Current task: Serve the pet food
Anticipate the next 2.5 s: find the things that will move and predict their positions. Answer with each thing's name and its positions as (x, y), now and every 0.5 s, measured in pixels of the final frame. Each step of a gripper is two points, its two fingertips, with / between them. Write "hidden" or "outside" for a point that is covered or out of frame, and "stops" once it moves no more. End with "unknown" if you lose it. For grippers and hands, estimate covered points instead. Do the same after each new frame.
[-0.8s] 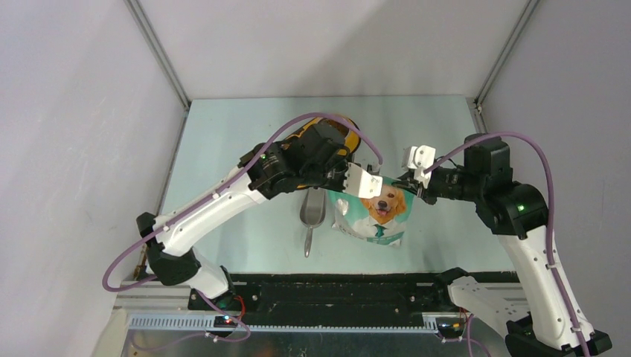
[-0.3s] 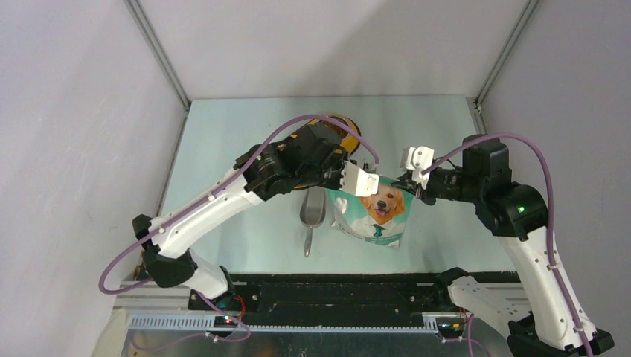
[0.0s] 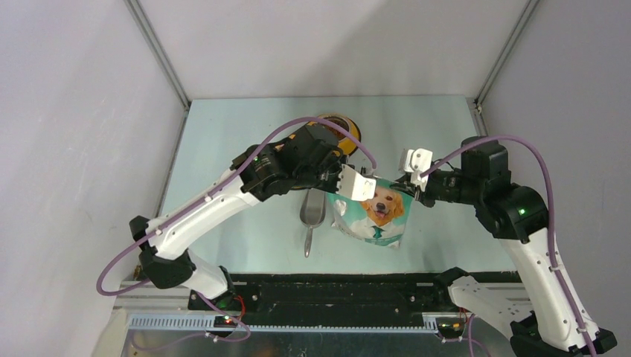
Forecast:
robot's left gripper: (335, 168)/(335, 168) (333, 167)/(333, 167) (322, 132)/(321, 166) (288, 106)/(308, 143) (233, 128)/(268, 128) (204, 161)/(230, 144)
robot's right gripper: (391, 184)/(391, 184) (391, 185)/(391, 185) (393, 187)/(393, 185) (389, 207)/(398, 169) (397, 165)/(425, 135) (467, 122)/(491, 139)

